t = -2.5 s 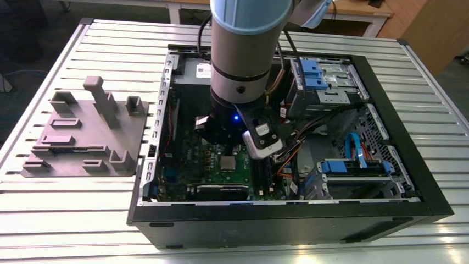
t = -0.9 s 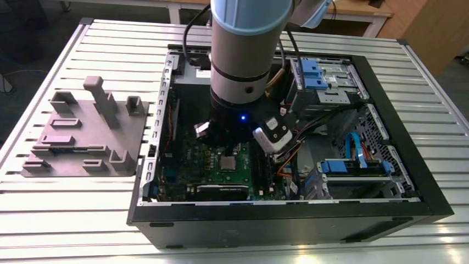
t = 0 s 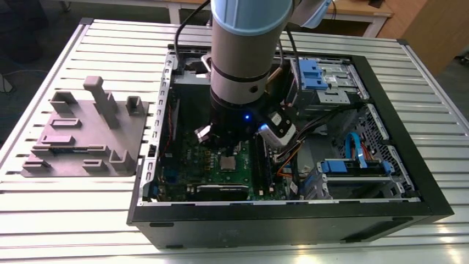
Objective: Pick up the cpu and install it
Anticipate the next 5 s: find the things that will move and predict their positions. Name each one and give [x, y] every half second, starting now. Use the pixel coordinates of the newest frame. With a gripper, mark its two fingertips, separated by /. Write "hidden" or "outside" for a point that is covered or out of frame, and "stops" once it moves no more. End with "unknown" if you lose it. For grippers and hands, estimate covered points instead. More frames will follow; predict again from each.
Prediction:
gripper: [229, 155]/[229, 155] [229, 155]/[229, 155] [229, 155]/[229, 155] [229, 155]/[229, 155] [229, 155]/[229, 156] [229, 151]/[229, 152] [229, 151]/[229, 151] [229, 151]/[229, 151] [231, 151]/[231, 151] [238, 150]/[238, 150] [241, 148]/[241, 148]

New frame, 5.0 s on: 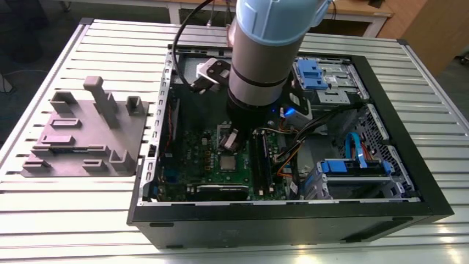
gripper: [241, 148]/[241, 148] [240, 147]/[240, 147] [242, 147]/[242, 147] [247, 144]/[247, 144] [248, 139]/[248, 139] [251, 135]/[251, 135] [251, 130]/[251, 130] stops

